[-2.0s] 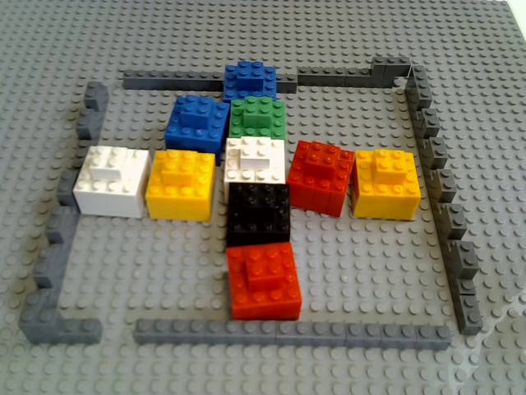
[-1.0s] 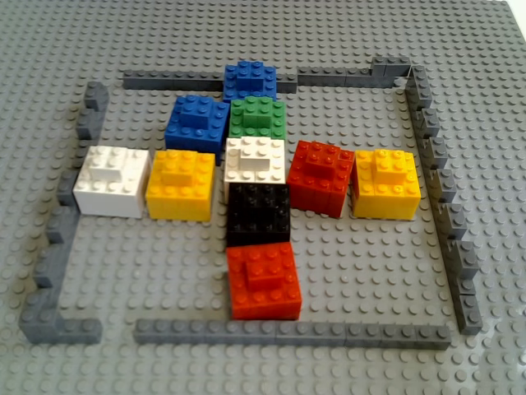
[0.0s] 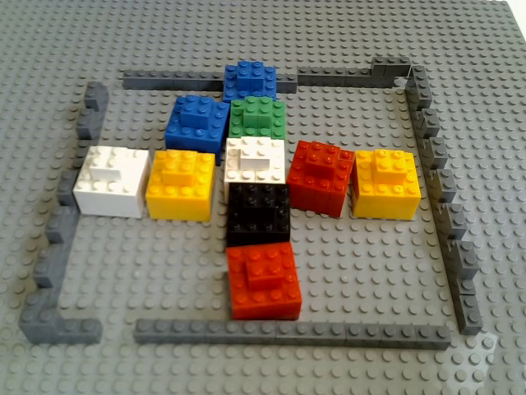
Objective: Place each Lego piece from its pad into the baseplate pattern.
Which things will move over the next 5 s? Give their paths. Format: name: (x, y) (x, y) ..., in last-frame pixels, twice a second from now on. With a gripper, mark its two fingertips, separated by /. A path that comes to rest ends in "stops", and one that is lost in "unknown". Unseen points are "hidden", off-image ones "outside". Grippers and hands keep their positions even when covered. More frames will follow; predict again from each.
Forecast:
blue Lego block with grey corner: hidden hidden hidden hidden (422, 236) (392, 233) (341, 227) (328, 224) stops
right gripper: outside outside outside outside (406, 221)/(457, 216) (376, 217)/(424, 215) (325, 211)/(370, 215) (294, 204)/(356, 212) (274, 199)/(353, 210) outside outside

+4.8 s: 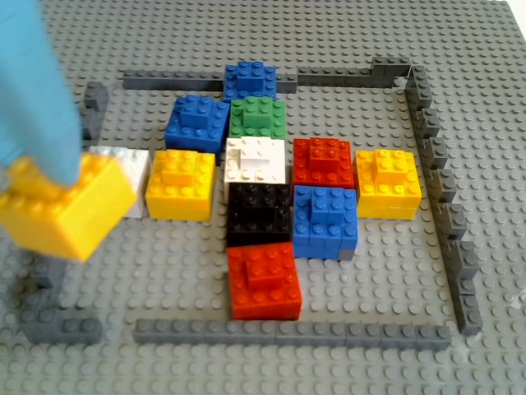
yellow Lego block: (65, 204) (97, 133) (127, 63) (126, 30) (120, 43) (132, 57) (155, 63) (177, 68) (187, 78) (189, 85) (189, 82)
left gripper: (8, 165)/(66, 183) (53, 102)/(104, 111) (93, 40)/(140, 39) (94, 10)/(140, 4) (93, 24)/(136, 23) (110, 39)/(151, 42) (134, 45)/(173, 47) (158, 50)/(196, 53) (168, 60)/(206, 63) (169, 67)/(208, 71) (171, 65)/(209, 69)

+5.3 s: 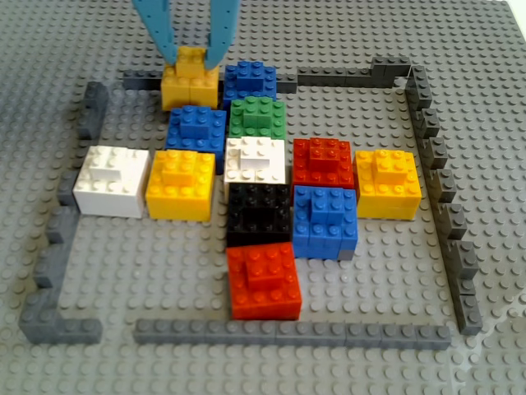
yellow Lego block: (190, 81) (192, 83) (192, 83) (181, 86) (143, 86) (124, 92) (124, 101) (122, 108) (120, 115) stops
left gripper: (172, 63)/(210, 67) (173, 67)/(211, 71) (173, 67)/(211, 71) (162, 69)/(201, 73) (123, 68)/(163, 74) (102, 72)/(143, 79) (101, 81)/(142, 89) (99, 88)/(140, 97) (97, 95)/(138, 105) stops

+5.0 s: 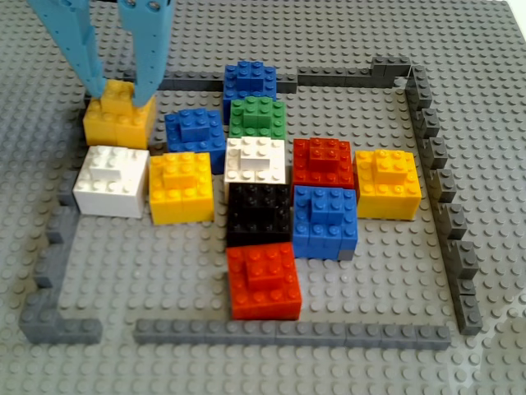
yellow Lego block: (119, 116) (119, 123) (119, 128) (119, 132) stops
left gripper: (97, 97)/(138, 106) (99, 104)/(140, 113) (99, 107)/(149, 118) (99, 110)/(157, 123) (98, 109)/(162, 123) (93, 95)/(147, 106) (90, 86)/(139, 95) outside outside outside outside

